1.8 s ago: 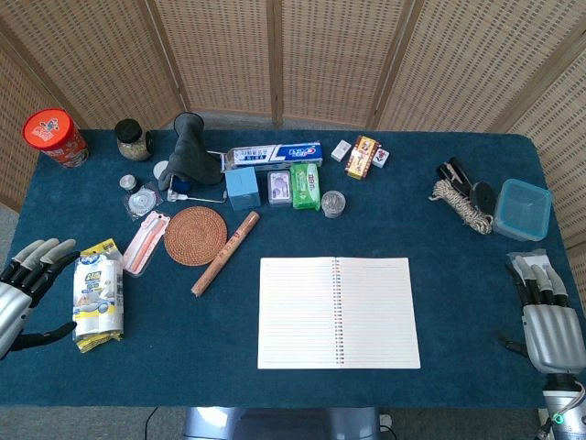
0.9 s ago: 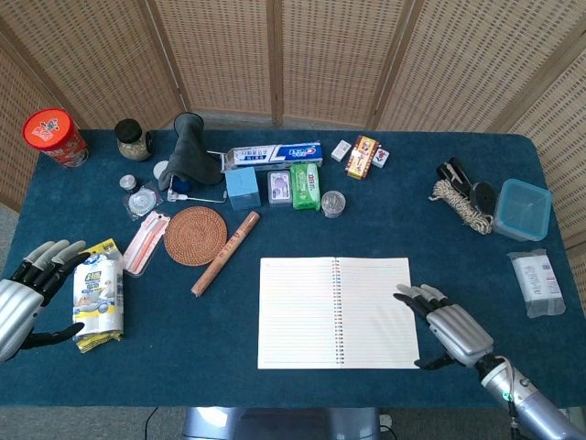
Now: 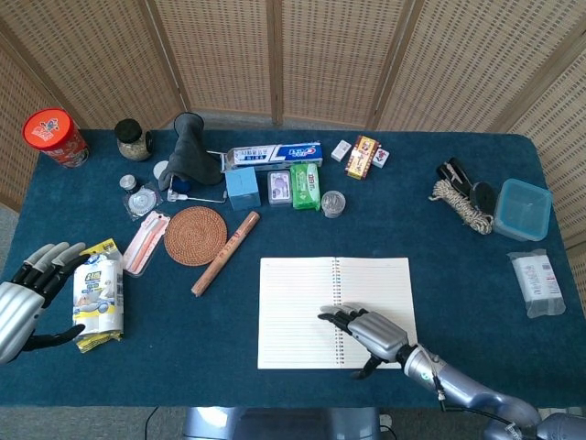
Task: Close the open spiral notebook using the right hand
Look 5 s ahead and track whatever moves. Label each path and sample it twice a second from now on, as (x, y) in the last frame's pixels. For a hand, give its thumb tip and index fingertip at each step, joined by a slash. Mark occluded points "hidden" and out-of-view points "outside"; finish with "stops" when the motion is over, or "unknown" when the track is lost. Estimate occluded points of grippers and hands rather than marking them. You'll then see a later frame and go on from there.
white spiral notebook: (338, 313) (343, 311) (361, 315) (361, 315) (361, 315) (367, 317) (389, 327) (407, 340) (410, 350) stops
left robot hand: (84, 326)/(90, 255) (86, 326)/(92, 255) (92, 326)/(100, 257) (93, 326)/(101, 257) (90, 326)/(96, 256) (88, 327)/(94, 257) (92, 328)/(99, 258) (95, 329)/(103, 258) (97, 329)/(104, 258) (100, 328)/(108, 258) (108, 329)/(119, 260)
right robot hand: (353, 377)/(318, 316) (358, 371)/(331, 313) (381, 386)/(360, 322) (379, 376)/(359, 311) (365, 355)/(353, 299) (363, 345)/(356, 295) (386, 357)/(380, 306) (403, 372)/(398, 319) (410, 377)/(405, 318) (437, 376)/(430, 310) (490, 397)/(472, 328)

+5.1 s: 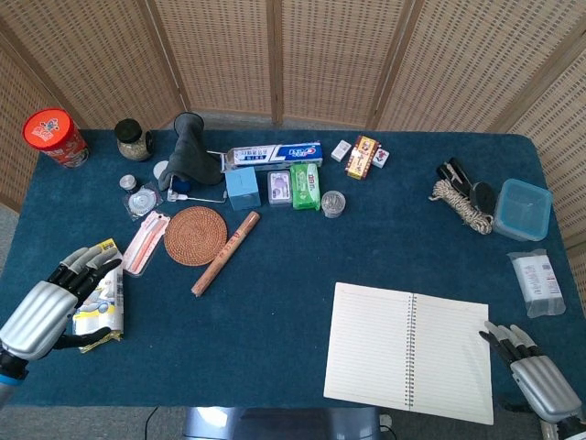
white spiral notebook: (410, 351) (410, 351) (410, 351) (410, 351) (409, 348) (405, 342) (382, 330) (362, 318) (339, 312) (327, 308) (324, 310)
left robot hand: (110, 329)/(121, 260) (116, 330)/(129, 261) (118, 329)/(132, 261) (119, 327)/(132, 259) (113, 328)/(124, 259) (112, 328)/(123, 260) (106, 329)/(114, 259) (103, 328)/(110, 258) (101, 328)/(107, 258) stops
right robot hand: (500, 402)/(479, 332) (509, 416)/(497, 349) (509, 429)/(499, 363) (489, 426)/(479, 360) (479, 416)/(468, 354) (472, 402)/(463, 378) (458, 389)/(448, 316) (422, 364)/(428, 291) (382, 342)/(393, 273) (343, 334)/(343, 267) (327, 331)/(316, 264)

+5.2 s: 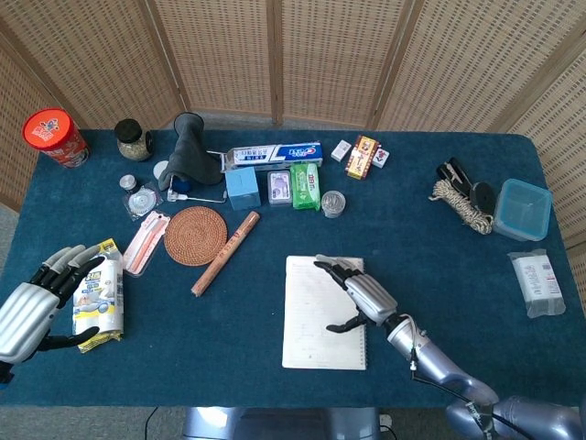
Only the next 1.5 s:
left robot hand: (98, 328)/(103, 258) (97, 328)/(103, 258) (93, 324)/(98, 255) (87, 322)/(88, 254)
right robot hand: (326, 327)/(314, 262) (341, 313)/(332, 248) (395, 293)/(385, 225) (453, 302)/(458, 235)

